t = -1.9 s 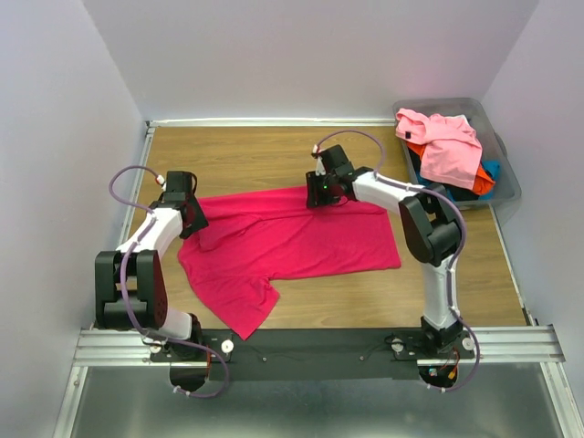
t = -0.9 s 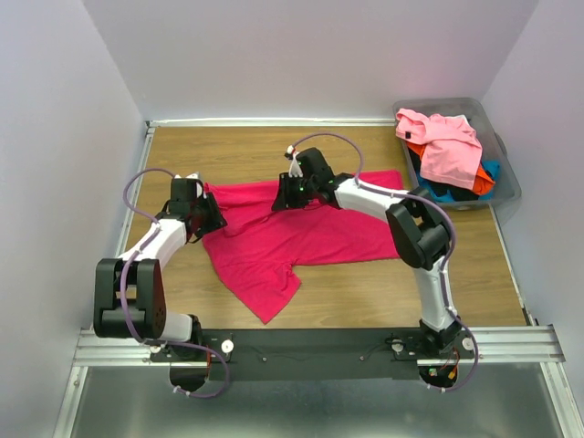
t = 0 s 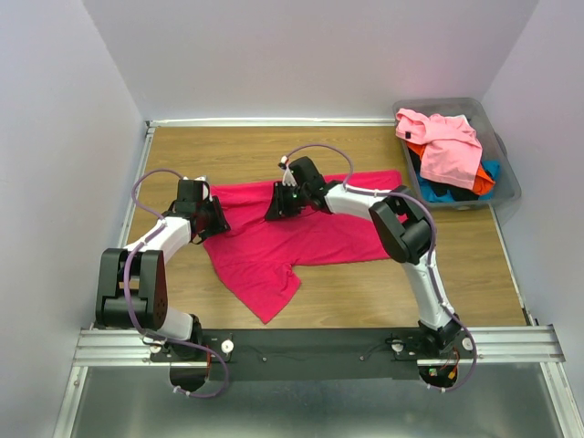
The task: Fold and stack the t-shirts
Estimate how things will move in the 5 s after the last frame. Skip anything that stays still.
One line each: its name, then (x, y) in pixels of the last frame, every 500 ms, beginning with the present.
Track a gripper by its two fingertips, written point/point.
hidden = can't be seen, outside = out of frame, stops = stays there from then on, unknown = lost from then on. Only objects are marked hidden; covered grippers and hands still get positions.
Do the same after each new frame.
robot's left gripper: (220, 232)/(231, 228) (220, 232)/(231, 228) (220, 232)/(231, 228) (222, 231)/(232, 227) (229, 230)/(229, 230) (227, 223)/(227, 223) (231, 232)/(231, 232) (236, 237)/(236, 237) (241, 237)/(241, 237) (242, 229)/(242, 229) (247, 205)/(247, 205)
robot's right gripper: (264, 218)/(269, 218) (263, 217)/(268, 217) (262, 215)/(265, 215) (264, 215)/(264, 215) (264, 215)/(264, 215) (266, 218)/(266, 218) (272, 222)/(272, 222) (270, 218)/(270, 218) (274, 222)/(275, 222) (276, 228)/(283, 227) (273, 218)/(282, 215)

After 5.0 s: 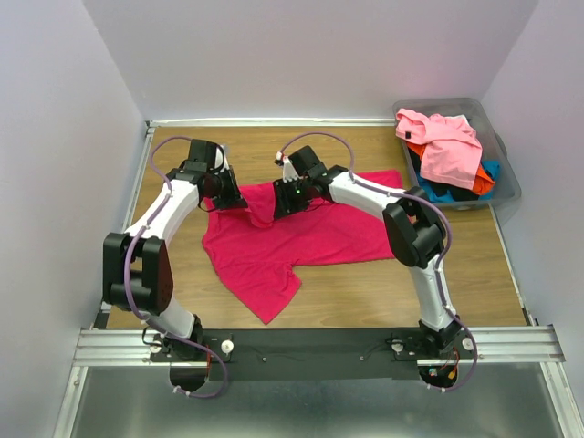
robot's left gripper: (247, 205)/(247, 205) (247, 204)/(247, 204) (246, 204)/(246, 204) (246, 206)/(246, 206) (244, 211)/(244, 211) (241, 228)/(241, 228) (239, 239)/(239, 239) (241, 248)/(241, 248) (242, 253)/(243, 253) (225, 225)/(242, 217) (212, 200)/(218, 196)
robot's right gripper: (273, 218)/(282, 215) (266, 223)/(272, 220) (268, 225)/(275, 222) (267, 227)/(272, 224) (272, 227)/(272, 227) (275, 224)/(275, 224) (279, 225)/(279, 225) (284, 226)/(284, 226) (288, 236)/(288, 236) (298, 217)/(309, 214) (361, 181)/(373, 183)

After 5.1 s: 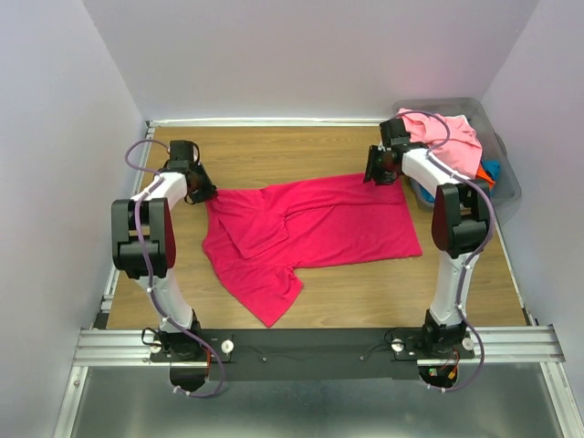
magenta t-shirt: (303, 236) (298, 233) (292, 231) (289, 231) (289, 231) (289, 231) (286, 229) (285, 219) (287, 204) stops
robot's left gripper: (212, 197)/(217, 194) (197, 197)/(200, 195) (186, 193)/(190, 189) (196, 187)/(201, 183) (188, 187)/(196, 182) (186, 188)/(186, 188) (182, 196)/(182, 196) (182, 178)/(183, 177) (168, 153)/(180, 143) (124, 143)/(151, 121) (157, 215)/(181, 198)
robot's right gripper: (363, 181)/(375, 183) (373, 179)/(384, 183) (370, 169)/(380, 173) (362, 165)/(373, 169) (361, 169)/(372, 172) (362, 171)/(373, 175) (362, 170)/(372, 174) (360, 163)/(371, 167) (359, 152)/(376, 157) (372, 144)/(398, 148) (384, 188)/(413, 194)

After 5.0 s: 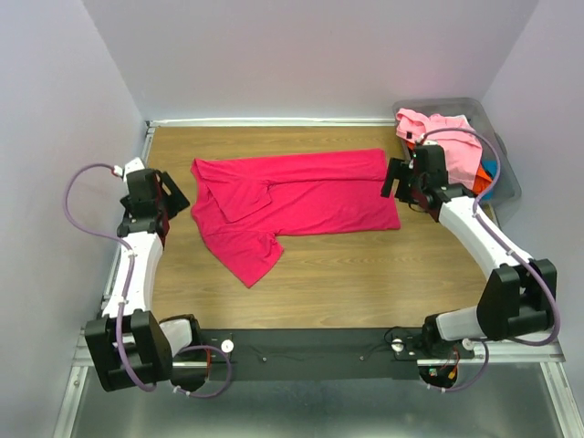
robot's left gripper: (157, 215)/(181, 199) (190, 248)/(208, 236) (189, 242)/(206, 231) (193, 242)/(208, 234) (201, 236)/(201, 236) (201, 236)/(201, 236) (201, 237)/(201, 237) (201, 237)/(201, 237) (199, 240)/(199, 240) (194, 239)/(194, 239) (196, 219)/(196, 219)
robot's right gripper: (384, 189)/(413, 195) (385, 212)/(411, 219) (385, 216)/(410, 223) (384, 217)/(410, 225) (387, 223)/(407, 230) (388, 225)/(403, 232) (389, 222)/(403, 230) (391, 224)/(401, 229) (400, 228)/(400, 228) (408, 227)/(408, 227) (405, 205)/(405, 205)

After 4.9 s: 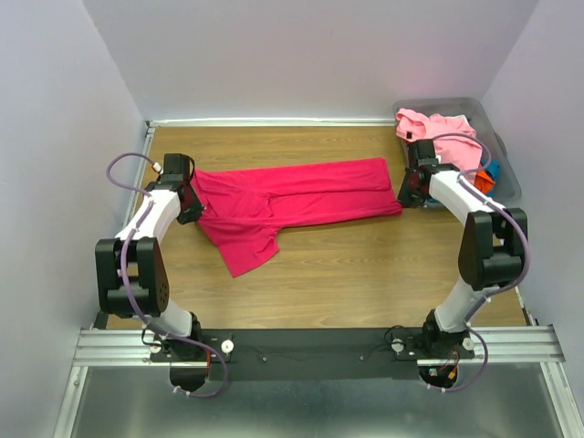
magenta t-shirt: (287, 204) (287, 200) (287, 197) (287, 196) (287, 196) (287, 196) (287, 196) (287, 197) (290, 194) stops
robot's left gripper: (196, 219)/(196, 219) (197, 213)/(197, 213) (195, 207)/(195, 207) (192, 208)/(198, 204) (184, 199)/(211, 184) (209, 245)/(233, 235) (224, 245)/(241, 238) (235, 245)/(236, 244) (233, 207)/(233, 207) (234, 168)/(234, 168) (239, 161)/(239, 161)
robot's right gripper: (405, 205)/(405, 205) (402, 199)/(402, 199) (400, 196)/(400, 196) (394, 193)/(400, 195) (376, 175)/(397, 180) (303, 216)/(318, 216) (276, 221)/(288, 222) (271, 229)/(276, 230) (269, 216)/(269, 216) (271, 179)/(271, 179) (276, 182)/(276, 182)

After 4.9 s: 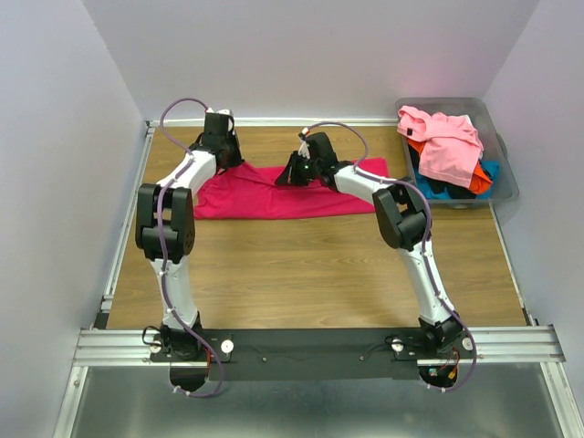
robot's left gripper: (238, 161)/(238, 161) (242, 169)/(242, 169) (240, 170)/(240, 170) (237, 170)/(237, 170) (236, 173)/(237, 172) (230, 187)/(248, 181) (228, 186)/(246, 181) (230, 187)/(246, 185) (235, 187)/(246, 186) (233, 191)/(242, 190) (238, 189)/(238, 189)

